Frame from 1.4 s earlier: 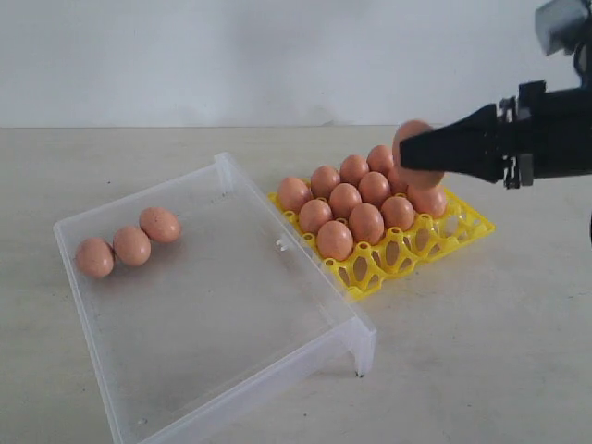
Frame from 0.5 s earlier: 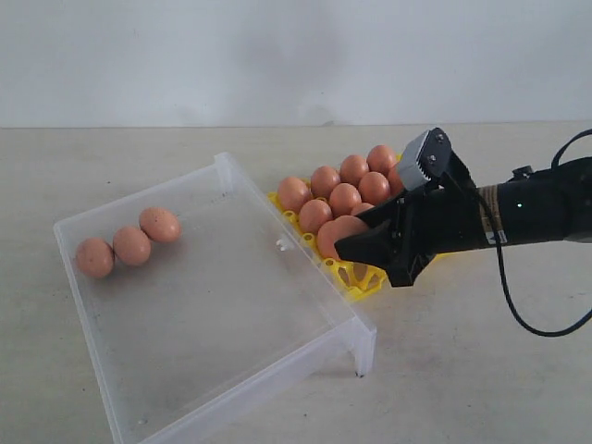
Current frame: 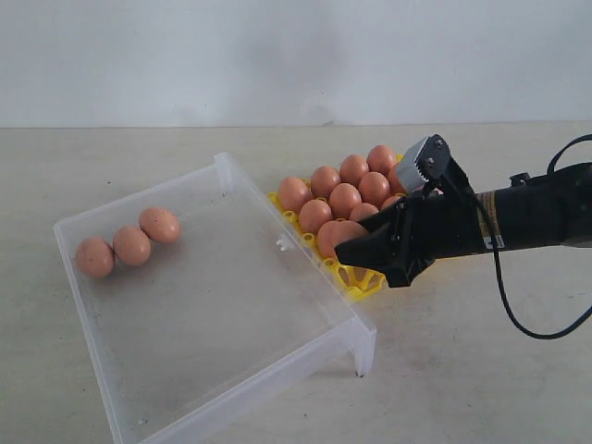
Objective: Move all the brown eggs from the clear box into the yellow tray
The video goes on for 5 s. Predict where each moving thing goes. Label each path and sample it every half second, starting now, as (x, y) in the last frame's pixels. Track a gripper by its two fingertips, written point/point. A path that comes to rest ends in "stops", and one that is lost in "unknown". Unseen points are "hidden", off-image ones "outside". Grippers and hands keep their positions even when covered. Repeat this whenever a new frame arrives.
brown egg: (351, 240) (354, 252) (357, 265) (358, 270) stops
brown egg: (159, 225) (159, 225) (159, 225) (159, 225) (159, 225) (159, 225) (159, 225) (157, 253) (154, 262) (152, 267) hidden
brown egg: (131, 245) (131, 245) (131, 245) (131, 245) (131, 245) (131, 245) (131, 245) (137, 275) (135, 290) (129, 301) (120, 309)
brown egg: (94, 257) (94, 257) (94, 257) (94, 257) (94, 257) (94, 257) (94, 257) (99, 287) (96, 285) stops
clear plastic box: (209, 299) (209, 299) (209, 299) (209, 299) (209, 299) (209, 299) (209, 299) (218, 318) stops
robot's right gripper: (338, 252)/(353, 230) (340, 253)/(356, 232) (337, 255)/(359, 228) (175, 124)/(175, 124) (193, 273)/(193, 273) (201, 338)/(201, 337) (219, 366)/(220, 366) (206, 439)/(206, 439) (118, 277)/(148, 237) (134, 271)/(166, 234) (135, 270)/(165, 234)

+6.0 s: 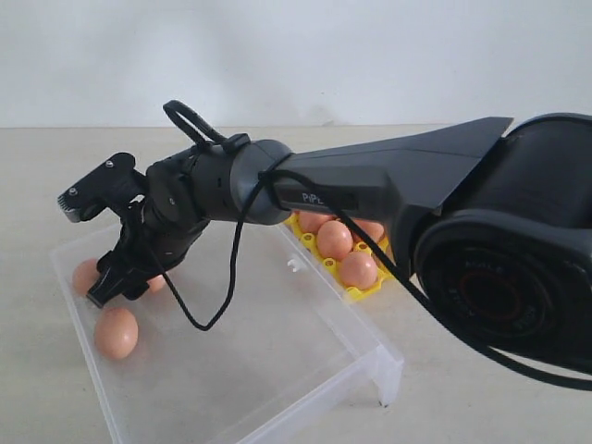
brown egg: (148, 277) (127, 198) (340, 125) (409, 170) (404, 253) (395, 241) (385, 233) (381, 232) (387, 243) (391, 252) (391, 250)
robot's right gripper: (119, 286)/(160, 247) (107, 251)/(145, 221) (223, 147)/(276, 129) (378, 139)/(394, 131) (375, 236)/(385, 219) (370, 216)/(385, 196) (367, 207)/(383, 189) (360, 211)/(376, 194) (362, 221)/(378, 205) (355, 224)/(379, 201) (296, 123)/(315, 113)

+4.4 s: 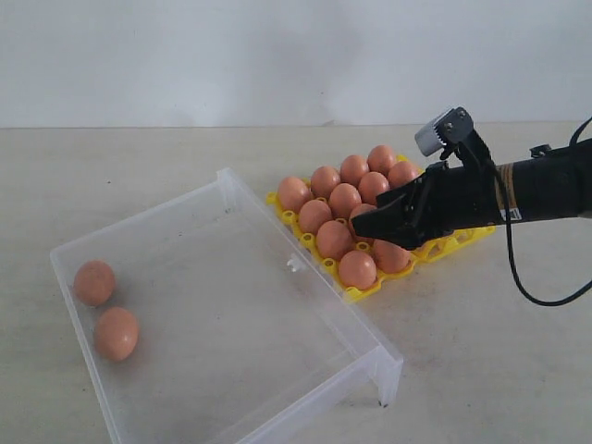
brown egg: (116, 333) (116, 333) (116, 333) (116, 333) (116, 333) (116, 333) (119, 332) (125, 330) (137, 202) hidden (542, 80)
robot's right gripper: (355, 224)/(379, 202) (328, 161)/(348, 147) (177, 180)/(178, 180) (120, 303)/(149, 296) (90, 311)/(151, 298) (97, 319)/(156, 310) (97, 339)/(156, 330) (104, 334)/(147, 329) (116, 231)/(158, 229) (197, 107)/(242, 102) (579, 35)/outside

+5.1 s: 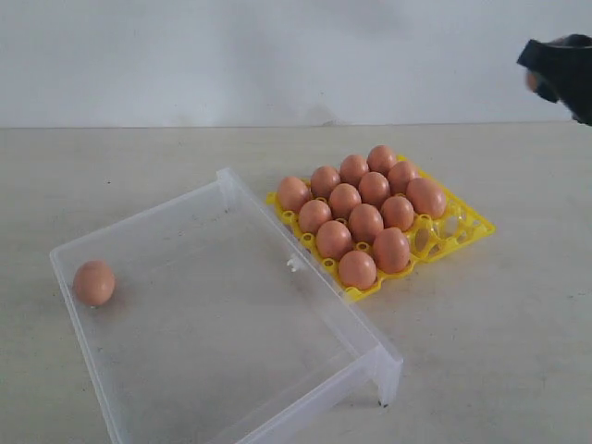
brown egg: (542, 80) (420, 209) (413, 217) (423, 238) (423, 238) (423, 238) hidden hidden hidden hidden (423, 238)
brown egg: (94, 283) (94, 283) (94, 283) (94, 283) (94, 283) (94, 283) (94, 283) (96, 280) (105, 267) (114, 253) (130, 170)
clear plastic box: (218, 318) (218, 318) (218, 318) (218, 318) (218, 318) (218, 318) (218, 318) (217, 318) (213, 316) (208, 315) (205, 314)
robot's right gripper: (534, 49)/(574, 66) (409, 202)/(423, 200) (404, 229)/(419, 212) (404, 220)/(423, 203) (244, 106)/(244, 106) (121, 195)/(121, 195) (61, 232)/(114, 222) (84, 256)/(132, 250) (80, 277)/(127, 273) (66, 285)/(107, 283) (106, 172)/(146, 169)

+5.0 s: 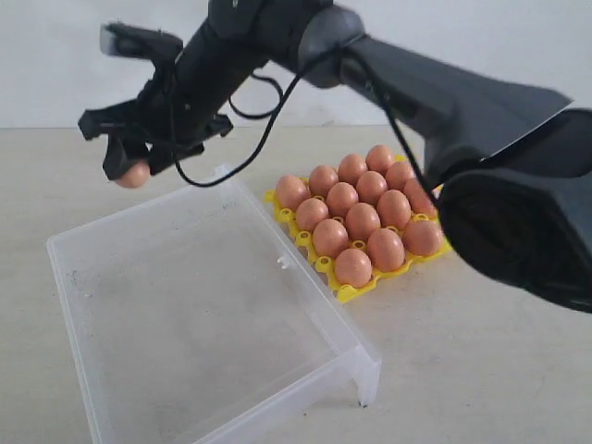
brown egg: (130, 170) (265, 18) (428, 167) (458, 183) (452, 198) (447, 203) (449, 214) stops
robot's right gripper: (106, 172)/(146, 169) (239, 39)/(287, 24) (416, 179)/(445, 172) (459, 215)/(491, 204) (434, 212)/(461, 198) (437, 214)/(465, 203) (431, 214)/(474, 199) (479, 101)/(497, 103) (550, 24)/(550, 24) outside outside

